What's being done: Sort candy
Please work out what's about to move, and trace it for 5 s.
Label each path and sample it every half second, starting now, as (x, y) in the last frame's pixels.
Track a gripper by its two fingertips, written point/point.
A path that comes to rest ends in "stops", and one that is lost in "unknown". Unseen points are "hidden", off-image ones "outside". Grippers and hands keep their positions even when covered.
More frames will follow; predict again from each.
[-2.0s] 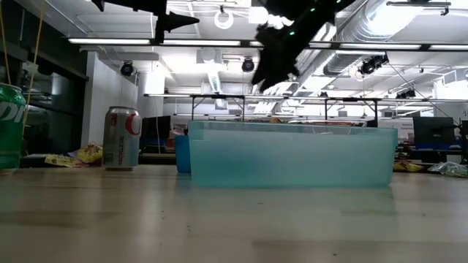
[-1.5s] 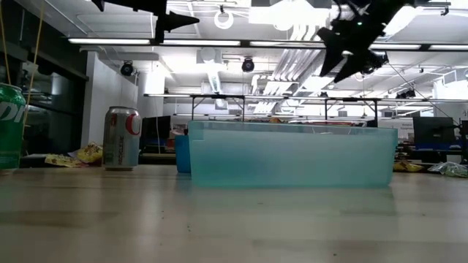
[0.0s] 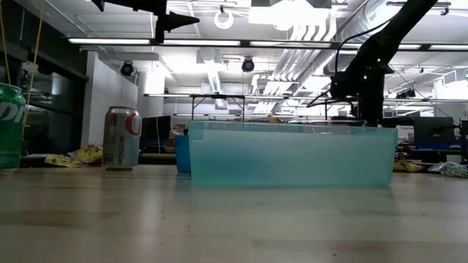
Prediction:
yellow candy packet: hidden hidden hidden (292, 23) (284, 3) (279, 14) (304, 147) (310, 179) stops
robot's left gripper: (200, 21)/(204, 0) (200, 21)/(204, 0) (200, 21)/(204, 0) (200, 20)/outside (200, 20)/outside (200, 20)/outside (200, 20)/outside (201, 16)/outside (202, 15)/outside (112, 87)/(129, 90) (93, 119)/(111, 123)
robot's right gripper: (358, 154)/(377, 155) (369, 156)/(370, 156) (358, 121)/(358, 121) (296, 22)/(296, 22) (292, 3)/(292, 3) (287, 8)/(287, 8) (293, 37)/(290, 54) outside outside outside/(270, 12) (268, 5)/(273, 18)

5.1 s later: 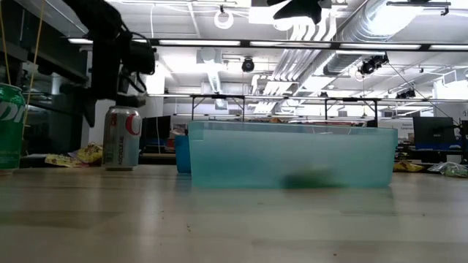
yellow candy packet: (90, 153) (90, 153) hidden hidden hidden hidden (225, 37) hidden hidden hidden hidden
robot's left gripper: (93, 126)/(112, 130) (84, 145)/(105, 148) (92, 155)/(94, 155) (138, 89)/(138, 89) outside outside (235, 25)/(235, 25) (251, 91)/(252, 87) (239, 12)/outside outside outside
robot's right gripper: (268, 6)/(273, 18) (268, 6)/(273, 18) (269, 7)/(273, 19) (268, 7)/(273, 19) outside/(270, 12) outside/(269, 8) outside outside/(283, 2) outside/(281, 0) outside outside

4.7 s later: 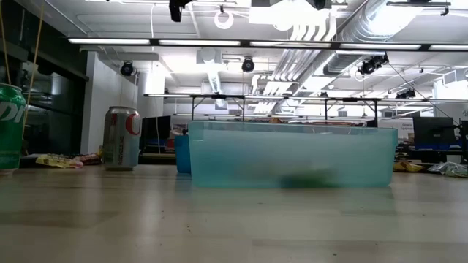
yellow candy packet: (406, 167) (406, 167) (406, 167) (406, 167) (406, 167) (405, 167) (376, 117) hidden hidden (291, 1) (299, 47)
robot's right gripper: outside (284, 8)/(291, 20) (353, 97)/(368, 98) (374, 144)/(392, 148) (396, 161)/(416, 165) (405, 172)/(418, 175) (386, 137)/(386, 137) (329, 20)/(329, 20) outside outside (300, 71)/(300, 71)

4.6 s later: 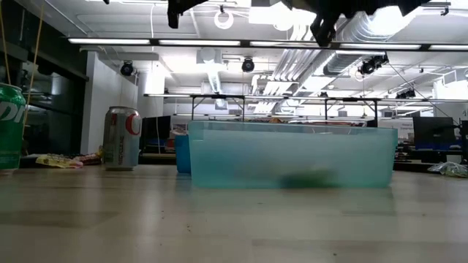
yellow candy packet: (291, 1) (301, 59) (312, 117) (322, 175) stops
clear-wrapped green candy: (450, 169) (450, 169) (450, 169) (450, 169) (450, 169) (450, 169) (425, 142) (362, 72) (300, 2) (266, 41) (226, 91)
robot's left gripper: outside outside outside (214, 3)/outside (214, 3)/outside (213, 5)/outside (205, 1)/outside (198, 3)/outside (209, 6)/outside outside outside
robot's right gripper: (293, 4)/(293, 4) (299, 83)/(298, 83) (324, 79)/(316, 89) (379, 99)/(390, 98) (421, 144)/(441, 141) (437, 170)/(459, 164) (436, 172)/(438, 171) (344, 76)/(344, 76) outside (268, 11)/(268, 12) (221, 83)/(223, 87)

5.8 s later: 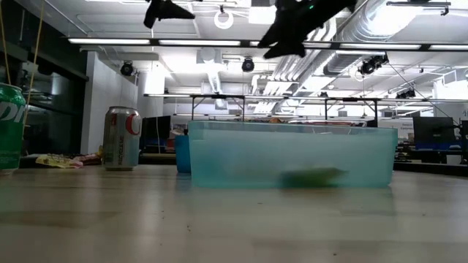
yellow candy packet: (58, 161) (58, 161) (58, 161) (58, 162) (71, 152) (103, 124) (167, 21) (194, 6) (227, 33) (259, 69) (288, 139)
robot's left gripper: (195, 19)/(202, 3) (105, 82)/(117, 86) (64, 124)/(83, 128) (68, 151)/(90, 152) (54, 165)/(73, 167) (111, 128)/(111, 128) (174, 6)/(174, 6) outside (214, 1)/(214, 1) (256, 71)/(256, 69) (257, 92)/(262, 78)
robot's right gripper: (258, 47)/(264, 57) (275, 40)/(280, 50) (280, 62)/(285, 71) (272, 55)/(276, 65) (271, 55)/(276, 66) (270, 53)/(275, 64) (259, 25)/(262, 41) outside/(252, 9) outside outside/(279, 3) outside/(280, 8)

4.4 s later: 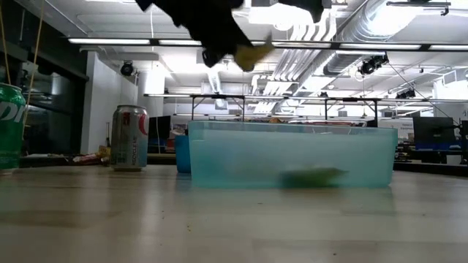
yellow candy packet: (253, 55) (282, 125) (300, 167) stops
yellow candy packet: (109, 154) (109, 154) (109, 154) (109, 154) (109, 154) (109, 154) (109, 154) (109, 154) hidden hidden (205, 28)
robot's left gripper: (252, 54)/(252, 53) (259, 100)/(262, 90) (226, 50)/(230, 33) (194, 23)/(197, 4) (183, 34)/(189, 16) (150, 79)/(162, 76) (134, 127)/(142, 130) (108, 147)/(113, 153) (114, 151)/(115, 152) (162, 95)/(162, 95) (207, 8)/(207, 8)
robot's right gripper: outside/(278, 0) outside/(280, 9) outside/(278, 1) outside/(277, 2) outside/(268, 9) (269, 0)/(271, 20) (269, 1)/(271, 20) (269, 1)/(271, 20) (269, 0)/(271, 19) stops

